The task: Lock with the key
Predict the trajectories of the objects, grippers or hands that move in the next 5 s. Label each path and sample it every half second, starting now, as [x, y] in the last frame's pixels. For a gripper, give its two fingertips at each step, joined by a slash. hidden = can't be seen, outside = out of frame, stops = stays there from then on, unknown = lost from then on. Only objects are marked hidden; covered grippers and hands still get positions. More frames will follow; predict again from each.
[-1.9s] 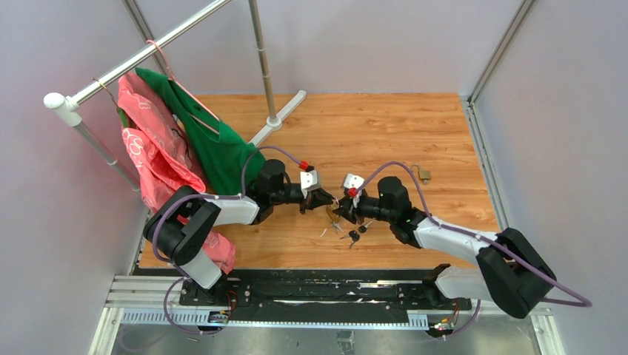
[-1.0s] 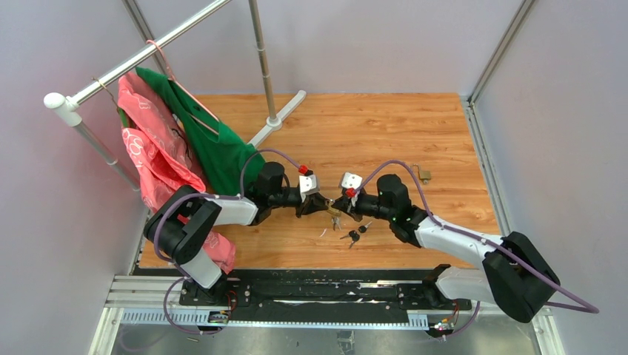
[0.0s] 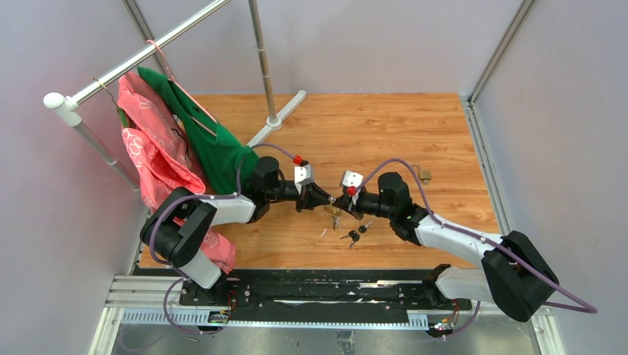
brass long-shackle padlock: [333, 207] [334, 205] [336, 205] [338, 207] [338, 208] [341, 210] [350, 221] stops
silver keys: [336, 223] [336, 222] [335, 222] [336, 222] [336, 222] [340, 225] [351, 234] stops
robot's left gripper: [330, 200]/[331, 201] [332, 199]/[332, 199] [336, 202]/[336, 202] [334, 203]/[334, 203] [333, 200]/[333, 200] [338, 204]/[338, 204] [343, 215]/[343, 215] [342, 217]/[342, 217] [332, 220]/[332, 220] [326, 211]/[329, 218] [331, 205]/[332, 214]
robot's right gripper: [333, 202]/[334, 201] [336, 198]/[336, 198] [341, 199]/[341, 198] [339, 200]/[340, 200] [337, 199]/[337, 199] [341, 202]/[341, 202] [344, 208]/[344, 208] stops

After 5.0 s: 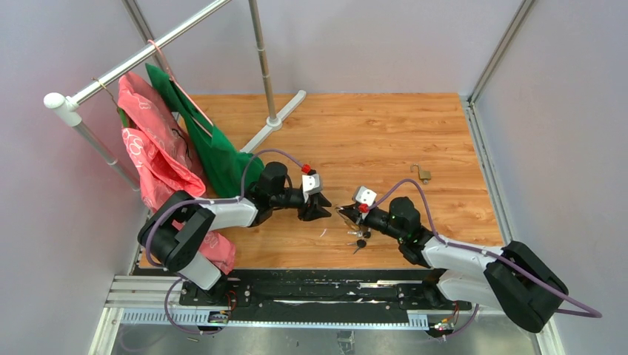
brass long-shackle padlock: [348, 219] [348, 219] [350, 219] [351, 218] [347, 215] [343, 216] [340, 217] [334, 211] [328, 204] [315, 207] [299, 214]
silver keys: [355, 233] [358, 233] [358, 233] [357, 232] hidden [353, 236] [352, 237] [347, 230] [340, 221] [326, 224] [310, 231]
robot's left gripper: [330, 205]/[332, 215] [337, 210]/[338, 213] [341, 210]/[341, 211] [340, 212]/[340, 212] [334, 206]/[334, 206] [328, 209]/[328, 209] [327, 207]/[327, 207] [325, 195]/[325, 196] [301, 183]/[308, 209] [276, 197]/[284, 219] [276, 202]/[288, 220]
robot's right gripper: [341, 208]/[341, 208] [341, 208]/[341, 208] [341, 207]/[342, 207] [341, 217]/[350, 201] [351, 224]/[366, 211] [349, 228]/[357, 222] [344, 226]/[348, 222] [338, 218]/[338, 216] [333, 207]/[334, 205] [315, 218]/[316, 215] [303, 222]/[303, 219]

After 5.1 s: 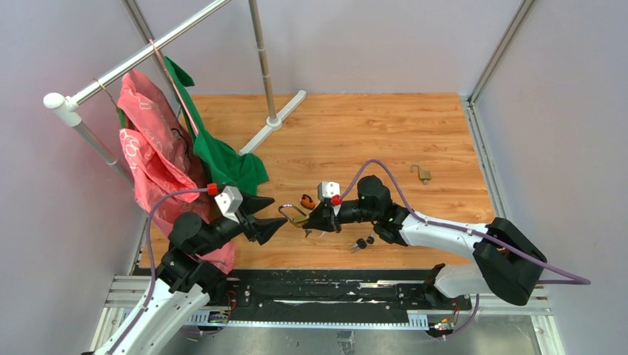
brass long-shackle padlock: [295, 216] [297, 220] [299, 223] [306, 225] [314, 227] [318, 226] [318, 224] [316, 223] [313, 222] stops
robot's left gripper: [275, 199]/[287, 217] [283, 205]/[286, 212] [287, 209]/[291, 218] [291, 218]/[291, 218] [307, 221]/[307, 221] [311, 220]/[311, 220] [311, 218]/[311, 218] [310, 216]/[310, 216] stops
robot's right gripper: [302, 224]/[302, 221] [302, 227]/[302, 224] [304, 232]/[304, 229] [305, 230]/[305, 227] [315, 233]/[316, 230] [317, 230]/[317, 227] [313, 233]/[316, 220] [314, 230]/[317, 214] [318, 224]/[322, 208] [313, 214]/[315, 206] [310, 211]/[310, 211]

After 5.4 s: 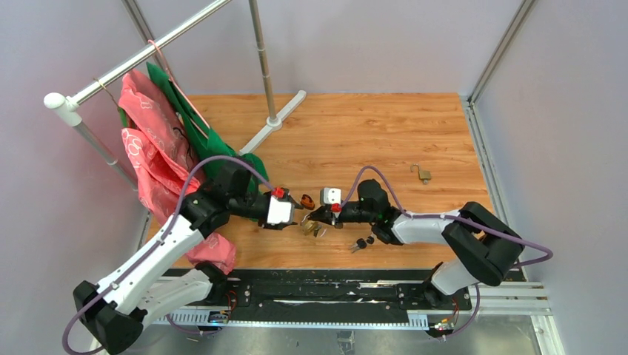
brass long-shackle padlock: [309, 225] [306, 229] [304, 234] [303, 235] [301, 235] [301, 235] [301, 235] [298, 237] [294, 238] hidden hidden
silver keys: [320, 231] [318, 234] [317, 235] [315, 236] [313, 238] [312, 238] [313, 238] [310, 239] [307, 239] hidden hidden
green garment: [213, 149] [215, 154] [217, 156] [217, 156] [217, 155] [217, 155] [217, 155] [217, 155] [217, 157] stops
robot's left gripper: [300, 208]/[298, 223] [304, 217]/[294, 226] [303, 224]/[294, 229] [299, 229]/[296, 230] [292, 242]/[286, 244] [294, 231]/[282, 235] [296, 230]/[290, 232] [295, 233]/[295, 233] [286, 236]/[286, 236] [296, 203]/[296, 203] [293, 204]/[293, 204]
robot's right gripper: [307, 216]/[307, 216] [303, 221]/[303, 221] [301, 225]/[301, 225] [298, 227]/[298, 227] [294, 226]/[294, 226] [294, 226]/[294, 225] [294, 226]/[294, 226] [292, 227]/[292, 227] [291, 226]/[288, 208] [313, 215]/[320, 189] [311, 231]/[321, 205]

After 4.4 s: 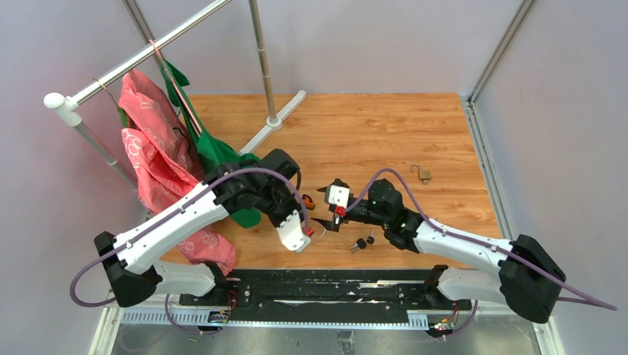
brass long-shackle padlock: hidden hidden [290, 207] [297, 195] [298, 194] [300, 194] [304, 195] [309, 196] [310, 187] [300, 178] [299, 186]
silver keys: hidden hidden hidden hidden hidden [298, 209] [309, 208] hidden hidden [307, 191] hidden
robot's left gripper: [296, 208]/[296, 208] [292, 205]/[292, 205] [291, 193]/[291, 193] [296, 176]/[296, 176] [297, 174]/[297, 174] [296, 179]/[296, 179] [297, 177]/[297, 177] [306, 183]/[306, 183] [310, 177]/[310, 177] [299, 164]/[299, 164] [297, 166]/[297, 166]
robot's right gripper: [311, 217]/[315, 191] [315, 226]/[325, 200] [295, 234]/[308, 209] [283, 200]/[307, 185] [304, 188]/[321, 181] [306, 200]/[327, 184] [314, 205]/[330, 180] [315, 214]/[317, 188] [310, 202]/[310, 199] [307, 189]/[313, 183] [321, 214]/[332, 186]

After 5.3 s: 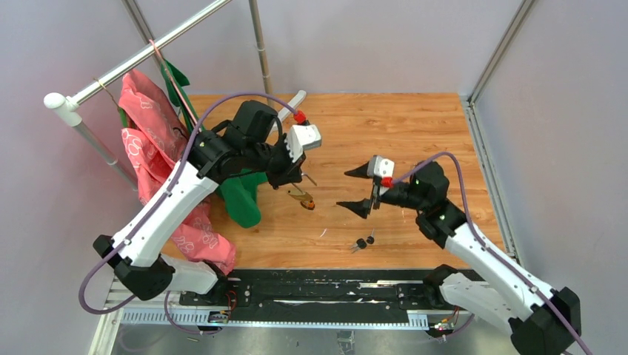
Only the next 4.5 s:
brass long-shackle padlock: [301, 192] [303, 203] [306, 194] [314, 187] [314, 191] [311, 194] [312, 196] [309, 206] [306, 220] [305, 224]
silver keys: hidden [309, 221] [316, 214] [322, 210] [319, 217] [316, 217] hidden hidden [306, 235] [305, 236]
robot's left gripper: [302, 179]/[302, 179] [303, 189]/[303, 189] [306, 181]/[306, 181] [292, 160]/[310, 184] [298, 186]/[302, 203] [308, 197]/[308, 209] [308, 203]/[308, 205] [301, 203]/[301, 204] [298, 225]/[298, 226] [298, 226]/[297, 227]
robot's right gripper: [337, 201]/[344, 174] [327, 214]/[328, 186] [309, 204]/[310, 199] [314, 195]/[314, 194] [313, 202]/[313, 201] [312, 204]/[312, 203] [312, 204]/[313, 203] [322, 211]/[331, 181] [319, 210]/[315, 178] [311, 211]/[309, 206]

